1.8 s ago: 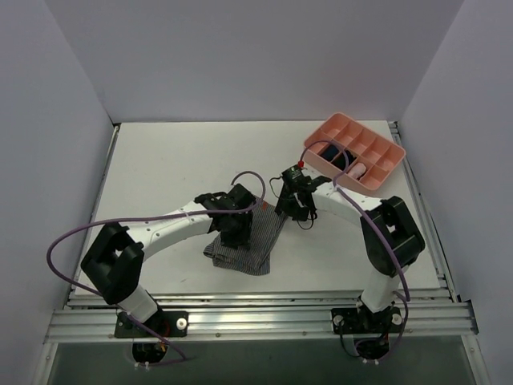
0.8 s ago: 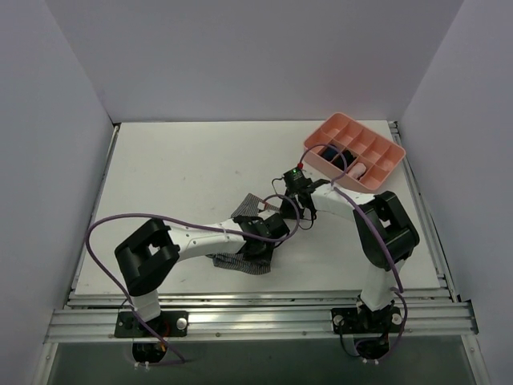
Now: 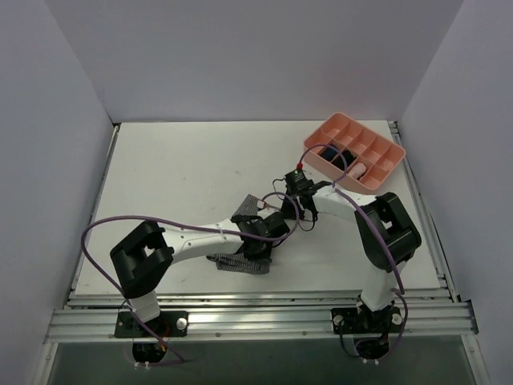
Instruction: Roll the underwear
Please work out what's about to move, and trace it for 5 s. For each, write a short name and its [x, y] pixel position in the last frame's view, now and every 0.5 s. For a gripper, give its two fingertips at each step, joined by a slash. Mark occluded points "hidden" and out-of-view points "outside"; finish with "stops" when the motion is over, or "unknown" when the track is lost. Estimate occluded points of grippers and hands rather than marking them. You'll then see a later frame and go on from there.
striped grey underwear: [250, 238] [258, 245] [263, 240] [260, 234] [256, 229] [275, 243] [278, 248] [278, 245] stops
robot's left gripper: [262, 261]/[262, 261] [270, 265]/[270, 265] [267, 266]/[267, 266] [261, 250]/[261, 250] [264, 248]/[264, 248] [284, 267]/[285, 267] [273, 226]/[278, 224] [276, 229]/[276, 229] [279, 229]/[279, 229] [275, 205]/[276, 205] [276, 211]/[276, 211]
robot's right gripper: [282, 217]/[282, 217] [292, 225]/[292, 225] [299, 220]/[299, 220] [283, 199]/[284, 200] [284, 202]/[284, 202] [312, 224]/[312, 224] [311, 229]/[312, 230] [308, 221]/[309, 222] [303, 218]/[304, 218] [301, 218]/[301, 218] [289, 203]/[290, 203]

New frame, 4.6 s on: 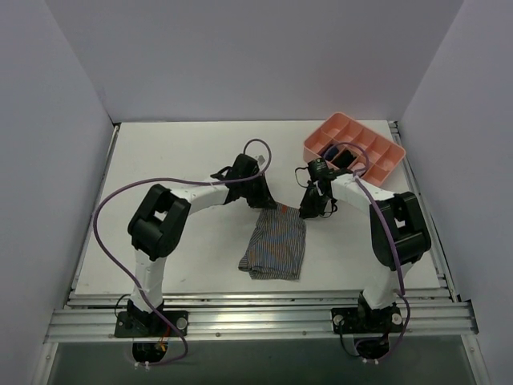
robot's left gripper: [276, 206]/[276, 206] [276, 211]/[276, 211] [269, 210]/[269, 210] [255, 213]/[256, 213] [271, 200]/[272, 200] [272, 208]/[273, 208] [269, 206]/[270, 205] [269, 206]/[269, 206] [264, 208]/[266, 207] [242, 209]/[246, 207] [235, 210]/[240, 209]
robot's right gripper: [300, 217]/[301, 217] [281, 203]/[281, 203] [266, 207]/[266, 207] [288, 199]/[289, 199] [288, 208]/[289, 208] [288, 208]/[288, 208] [287, 209]/[287, 209] [265, 209]/[266, 209] [259, 215]/[260, 215] [258, 213]/[258, 213] [256, 210]/[256, 210]

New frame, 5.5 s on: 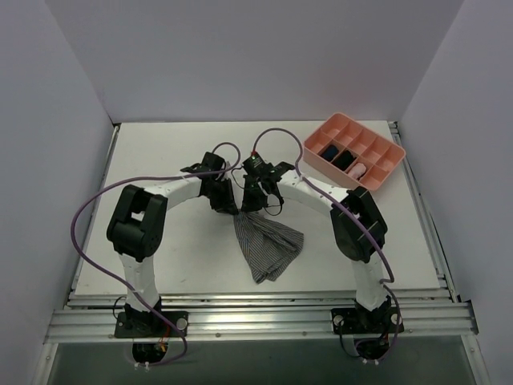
robot's left gripper: [235, 213]/[238, 212] [233, 216]/[237, 215] [224, 212]/[230, 209] [228, 207]/[234, 204] [231, 217]/[240, 212] [235, 224]/[243, 221] [236, 225]/[241, 223] [236, 222]/[241, 220] stops
robot's right gripper: [242, 210]/[243, 210] [236, 220]/[240, 221] [236, 217]/[241, 218] [238, 209]/[242, 210] [267, 210]/[275, 210] [279, 231]/[286, 231] [276, 245]/[280, 244] [281, 249]/[284, 249] [282, 253]/[286, 252] [281, 254]/[283, 253] [276, 245]/[276, 245]

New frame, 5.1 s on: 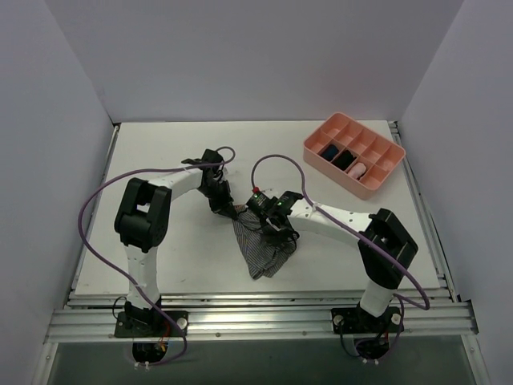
robot's left gripper: [237, 218]/[237, 218] [236, 218]/[236, 218] [234, 212]/[234, 212] [236, 211]/[236, 211] [235, 209]/[236, 209] [231, 207]/[235, 205] [227, 207]/[234, 204] [225, 206]/[231, 203] [225, 201]/[231, 199] [230, 190]/[236, 188] [244, 199]/[251, 197]
robot's right gripper: [273, 245]/[273, 245] [266, 252]/[266, 252] [267, 260]/[267, 260] [235, 248]/[235, 248] [228, 268]/[228, 268] [230, 264]/[236, 262] [252, 252]/[258, 251] [262, 261]/[265, 261] [268, 258]/[272, 257] [288, 222]/[295, 223] [296, 237]/[303, 239]

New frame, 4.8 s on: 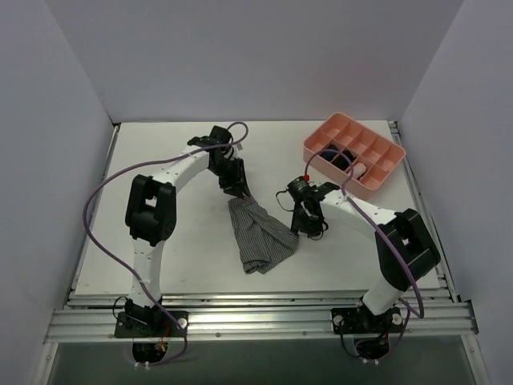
striped grey underwear: [260, 236] [260, 236] [259, 236] [258, 236] [257, 236] [257, 236] [257, 236] [255, 236] [251, 237] [248, 237] [246, 238]
robot's right gripper: [297, 235]/[304, 236] [291, 236]/[297, 238] [291, 238]/[291, 238] [279, 243]/[279, 243] [274, 243]/[274, 243] [274, 242]/[274, 242] [274, 242]/[274, 242] [274, 242]/[274, 242] [259, 249]/[259, 249] [244, 262]/[244, 262] [238, 272]/[238, 272]

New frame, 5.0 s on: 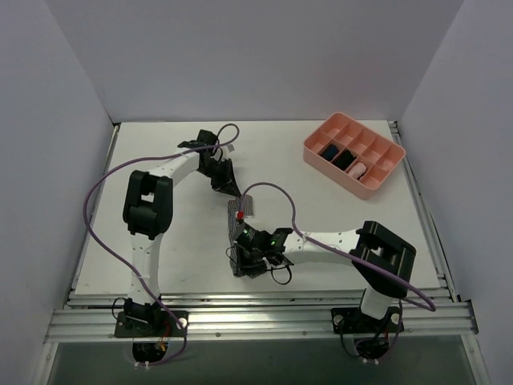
striped grey underwear: [246, 238] [246, 238] [246, 238] [253, 253] [259, 265] [259, 265] [259, 266] [259, 266] [258, 267] [257, 269] [255, 271]
robot's left gripper: [240, 195]/[240, 195] [226, 196]/[231, 194] [224, 201]/[230, 199] [231, 218]/[234, 216] [228, 212]/[236, 209] [238, 227]/[247, 224] [236, 230]/[244, 228] [238, 232]/[239, 232] [230, 230]/[230, 230] [222, 235]/[227, 234] [216, 245]/[222, 244]
robot's right gripper: [238, 272]/[238, 272] [230, 265]/[233, 265] [248, 253]/[250, 253] [260, 248]/[261, 248] [266, 257]/[268, 257] [263, 265]/[265, 265] [265, 270]/[267, 270] [266, 272]/[268, 272] [266, 272]/[267, 272] [253, 259]/[255, 259] [246, 281]/[248, 281]

